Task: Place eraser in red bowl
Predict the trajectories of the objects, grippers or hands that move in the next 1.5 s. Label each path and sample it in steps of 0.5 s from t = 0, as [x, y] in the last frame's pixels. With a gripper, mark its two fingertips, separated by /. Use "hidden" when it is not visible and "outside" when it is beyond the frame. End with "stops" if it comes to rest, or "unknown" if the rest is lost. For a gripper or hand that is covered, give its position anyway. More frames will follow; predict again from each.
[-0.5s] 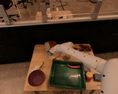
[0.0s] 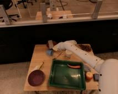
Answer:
robot's right gripper: [53, 48]/[54, 47] [54, 48]/[56, 46] [52, 50]/[57, 44] [51, 50]/[57, 43]

